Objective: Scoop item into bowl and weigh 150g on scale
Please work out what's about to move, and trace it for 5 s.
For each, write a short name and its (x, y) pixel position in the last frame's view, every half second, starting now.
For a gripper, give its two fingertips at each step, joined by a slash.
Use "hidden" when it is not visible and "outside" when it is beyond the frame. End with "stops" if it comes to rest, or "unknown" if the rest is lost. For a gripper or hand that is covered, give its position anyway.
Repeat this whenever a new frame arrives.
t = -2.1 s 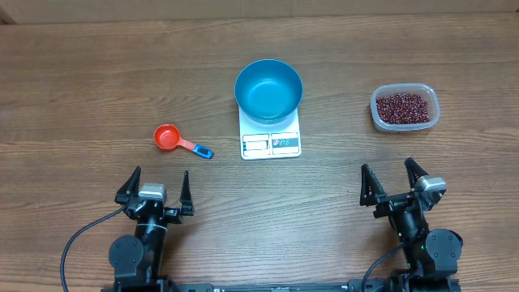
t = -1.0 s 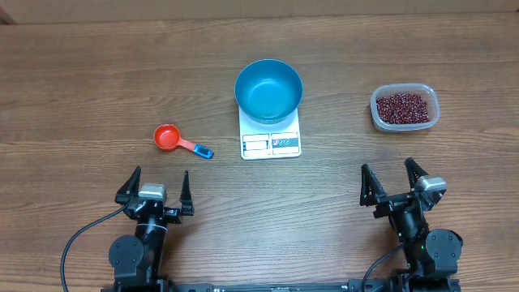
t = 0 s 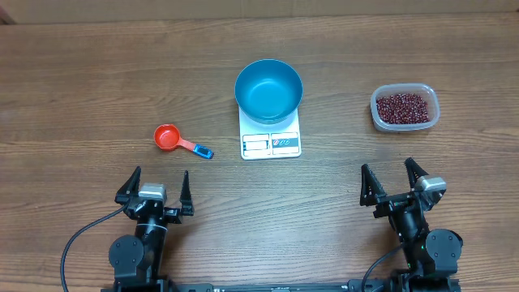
robot's left gripper: (142, 168)/(186, 172) (142, 168)/(186, 172) (142, 168)/(186, 172) (142, 168)/(186, 173) (142, 168)/(186, 173) (142, 168)/(186, 173) (148, 162)/(192, 171) (152, 165)/(195, 173) (146, 164)/(190, 172) (146, 142)/(189, 146) (150, 141)/(191, 144)

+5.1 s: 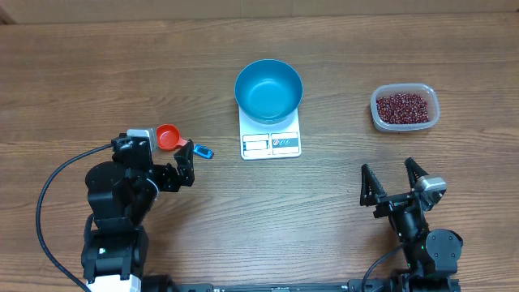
robot's left gripper: (150, 141)/(191, 144) (151, 142)/(192, 144) (150, 145)/(189, 144) (135, 147)/(174, 140) (132, 147)/(169, 135) (134, 149)/(170, 134) (127, 147)/(166, 130) (128, 148)/(166, 128) (132, 151)/(168, 129) (126, 140)/(163, 117) (129, 139)/(165, 116)

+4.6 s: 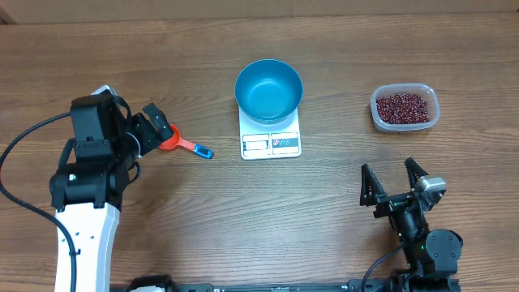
robot's left gripper: (126, 138)/(163, 115) (129, 139)/(165, 116) (131, 143)/(166, 118) (131, 143)/(166, 119) (131, 143)/(166, 119) (132, 150)/(165, 123) (132, 152)/(165, 125) (132, 152)/(165, 125) (131, 151)/(164, 124) (125, 142)/(160, 114) (120, 139)/(155, 110)

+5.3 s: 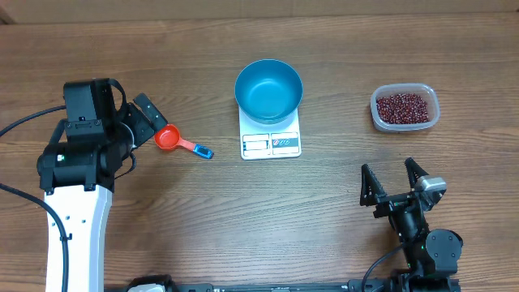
robot's left gripper: (120, 139)/(155, 110) (123, 140)/(158, 111) (127, 141)/(160, 113) (127, 143)/(161, 115) (128, 144)/(160, 115) (130, 155)/(155, 122) (146, 161)/(161, 135) (158, 161)/(168, 143) (161, 148)/(167, 135) stops

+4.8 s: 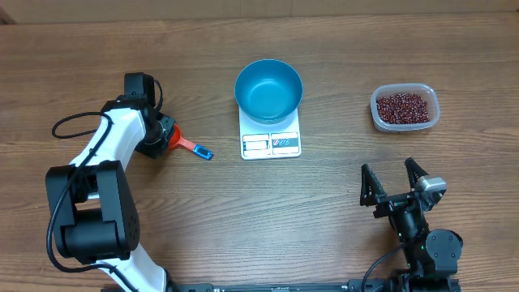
red measuring scoop with blue handle: (181, 141) (180, 141) (184, 142) (174, 136) (164, 131) (193, 150) (225, 158) (236, 156) (247, 154) (256, 158) (262, 160)
robot's left gripper: (161, 146)/(165, 138) (166, 146)/(166, 145) (172, 146)/(172, 146) (170, 132)/(170, 132) (147, 130)/(147, 130) (175, 146)/(176, 145) (203, 161)/(203, 161) (215, 159)/(216, 159) (228, 159)/(229, 159) (242, 163)/(242, 162) (243, 163)/(243, 162)
robot's right gripper: (366, 166)/(405, 160) (366, 166)/(405, 160) (366, 166)/(405, 160) (362, 167)/(394, 162) (343, 184)/(356, 176) (339, 183)/(356, 178) (324, 178)/(333, 179) (299, 179)/(305, 175) (271, 176)/(279, 175) (273, 166)/(278, 169) (275, 166)/(277, 168)

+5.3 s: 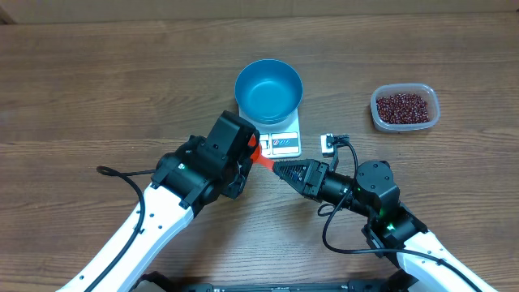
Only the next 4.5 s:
red measuring scoop with blue handle: (263, 160) (265, 161) (265, 161) (268, 163) (288, 170) (331, 165) (370, 143) (401, 125) hidden hidden
robot's left gripper: (243, 163)/(244, 162) (248, 163)/(248, 163) (248, 163)/(248, 163) (246, 170)/(249, 158) (232, 186)/(246, 151) (223, 187)/(240, 151) (222, 188)/(240, 148) (222, 187)/(241, 147) (227, 183)/(245, 146) (228, 182)/(246, 146)
robot's right gripper: (275, 166)/(277, 168) (275, 167)/(277, 168) (276, 167)/(276, 168) (276, 167)/(276, 167) (286, 176)/(286, 176) (336, 170)/(336, 170) (380, 146)/(380, 146) (402, 117)/(402, 117) (417, 112)/(417, 112) (411, 113)/(411, 113)

